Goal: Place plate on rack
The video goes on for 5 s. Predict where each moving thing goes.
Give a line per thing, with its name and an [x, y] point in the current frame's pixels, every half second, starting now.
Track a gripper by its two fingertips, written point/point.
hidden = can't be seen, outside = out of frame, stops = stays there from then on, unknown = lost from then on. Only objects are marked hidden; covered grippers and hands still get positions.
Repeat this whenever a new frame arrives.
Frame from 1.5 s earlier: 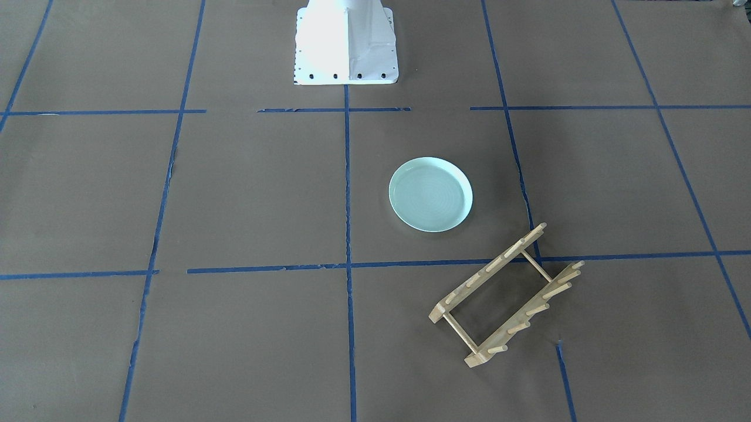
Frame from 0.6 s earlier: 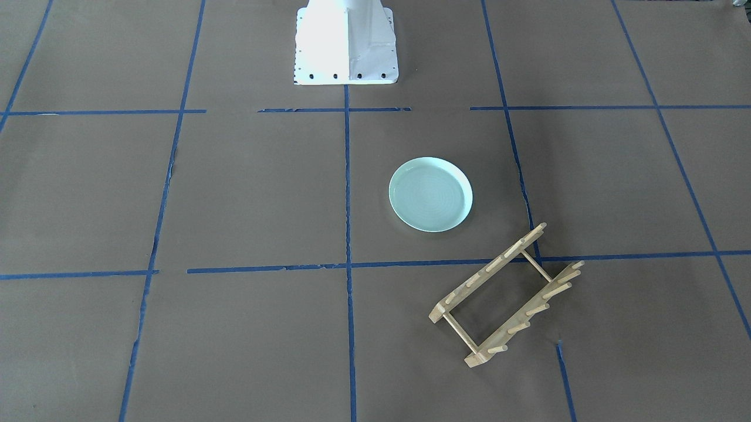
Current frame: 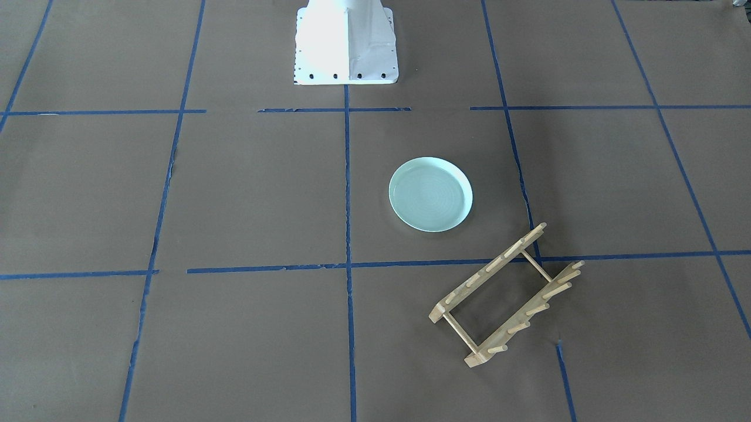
light green plate: [431, 195] [431, 195] [431, 195] [431, 195] [431, 195] [431, 195] [431, 197] [431, 200] [452, 205] [474, 209] [491, 237]
robot's left gripper: outside [731, 159]/[692, 157] [590, 171]/[554, 180] [472, 191]/[435, 206] [422, 200]/[386, 214] [412, 205]/[381, 215] [401, 209]/[393, 212] [396, 210]/[394, 211] [416, 186]/[414, 187] [468, 194]/[468, 194] [541, 262]/[541, 262]

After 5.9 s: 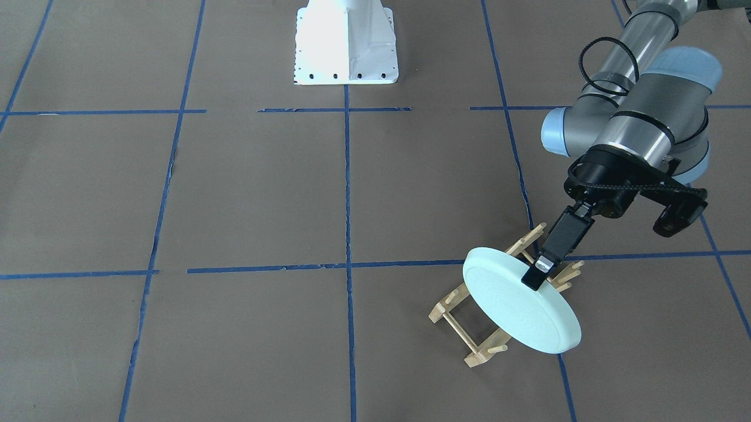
light green plate: [521, 300] [511, 299] [501, 299] [496, 304] [491, 308] stops
robot's left gripper: [530, 286]/[530, 286] [515, 289]/[515, 289] [503, 291]/[502, 291] [504, 296]/[503, 296] [519, 293]/[512, 292] [650, 274]/[627, 276] outside outside outside outside outside

